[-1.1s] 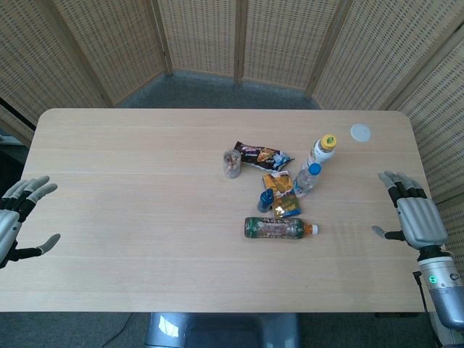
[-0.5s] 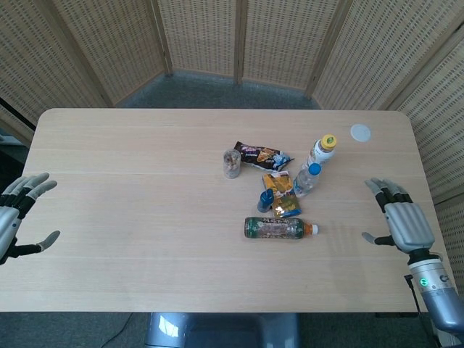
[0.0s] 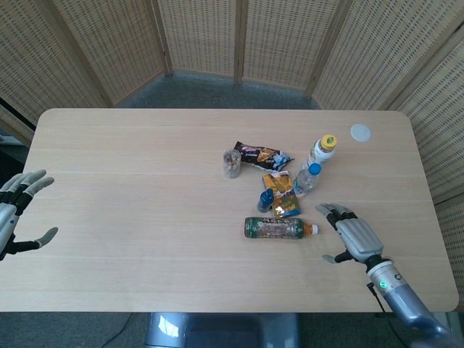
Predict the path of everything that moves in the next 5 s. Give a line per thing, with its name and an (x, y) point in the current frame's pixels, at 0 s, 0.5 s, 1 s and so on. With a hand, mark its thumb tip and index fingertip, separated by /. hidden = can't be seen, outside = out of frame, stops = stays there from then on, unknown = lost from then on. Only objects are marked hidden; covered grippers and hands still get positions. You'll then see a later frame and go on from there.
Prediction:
green-labelled tea bottle: (279, 228) (279, 228) (279, 228) (279, 230) (280, 240) (281, 242) (281, 244) (278, 243) (279, 235) (285, 219) (285, 203)
yellow snack packet: (282, 194) (282, 194) (282, 194) (282, 197) (284, 206) stops
left robot hand: (57, 228)/(54, 179) (56, 225)/(52, 177) (50, 225)/(45, 176) (49, 224)/(43, 175) (49, 222)/(42, 174) (48, 221)/(40, 172) (43, 220)/(36, 172) stops
right robot hand: (323, 256)/(315, 207) (299, 256)/(289, 209) (286, 253)/(277, 208) (280, 250)/(273, 209) (281, 249)/(274, 214) (285, 253)/(276, 214) (283, 256)/(273, 212) (280, 256)/(271, 219) (280, 248)/(276, 223) (287, 232)/(283, 207) (288, 217)/(286, 191)

